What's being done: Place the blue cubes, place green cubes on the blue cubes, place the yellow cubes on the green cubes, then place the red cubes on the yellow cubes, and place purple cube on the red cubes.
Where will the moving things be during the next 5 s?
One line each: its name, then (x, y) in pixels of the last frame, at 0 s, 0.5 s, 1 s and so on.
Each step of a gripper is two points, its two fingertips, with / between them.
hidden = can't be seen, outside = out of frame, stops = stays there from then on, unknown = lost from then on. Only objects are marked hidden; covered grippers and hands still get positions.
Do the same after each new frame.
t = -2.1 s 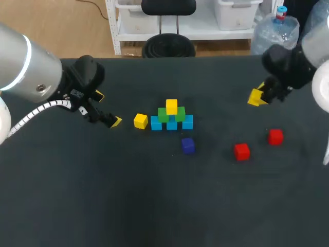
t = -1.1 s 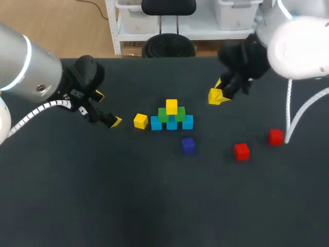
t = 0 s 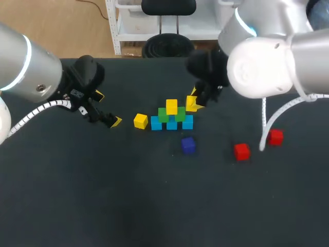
yellow cube: (192, 103) (188, 103) (187, 104) (185, 105) stops
robot's right gripper: (195, 106)/(195, 98) (191, 106)/(190, 98) (189, 106)/(188, 98) (188, 107)/(187, 100) stops

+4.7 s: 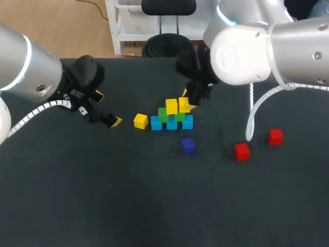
yellow cube: (185, 105) (184, 105) (184, 106) (189, 106) (206, 103) (209, 103) stops
robot's right gripper: (188, 107)/(186, 99) (187, 107)/(186, 100) (186, 108)/(185, 100) (187, 112)/(184, 97) (189, 109)/(187, 92) (203, 107)/(198, 92) (213, 106)/(205, 92) (221, 102)/(210, 89) (214, 101)/(206, 92) (213, 104)/(204, 95) (213, 105)/(205, 97)

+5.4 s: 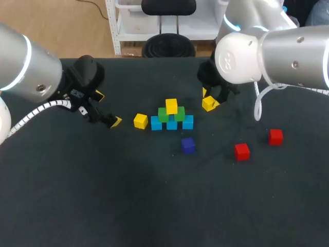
yellow cube: (209, 103) (209, 103) (204, 99) (202, 94) (202, 93) (199, 96) (194, 99) (189, 101) (186, 103) stops
robot's right gripper: (215, 105)/(206, 96) (215, 105)/(209, 99) (211, 100)/(207, 93) (208, 96)/(205, 89) (206, 95)/(204, 87) (205, 99)/(203, 91) (201, 103)/(198, 95) (194, 103)/(192, 95) (190, 106)/(188, 97) stops

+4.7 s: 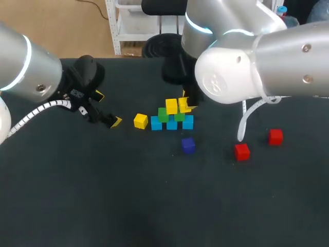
robot's right gripper: (189, 107)/(187, 99) (190, 106)/(188, 98) (189, 107)/(187, 99) (188, 107)/(186, 99) (187, 108)/(186, 99) (187, 108)/(185, 100) (187, 108)/(185, 100) (187, 108)/(185, 100) (189, 115)/(185, 92) (197, 105)/(194, 80) (211, 87)/(216, 63)

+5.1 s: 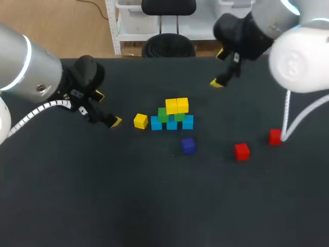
yellow cube: (141, 121) (141, 121) (141, 121) (141, 121) (141, 121) (141, 121) (141, 121) (141, 121) (141, 121) (141, 119) (139, 112)
robot's left gripper: (101, 99)/(117, 121) (101, 99)/(117, 121) (101, 99)/(117, 121) (101, 102)/(114, 126) (116, 98)/(115, 124) (139, 106)/(127, 129) (143, 109)/(131, 130) (146, 112)/(136, 129) (144, 117)/(140, 124) (144, 115)/(141, 121) (140, 108)/(138, 115)
robot's right gripper: (215, 84)/(220, 59) (235, 75)/(242, 51) (243, 72)/(247, 48) stops

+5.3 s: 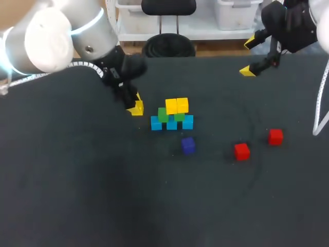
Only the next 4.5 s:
yellow cube: (137, 108) (143, 107) (149, 107) (155, 106) (158, 106) stops
robot's left gripper: (138, 103)/(137, 111) (145, 100)/(144, 108) (149, 98)/(149, 106) (156, 101)/(155, 109) (159, 102)/(158, 109) stops

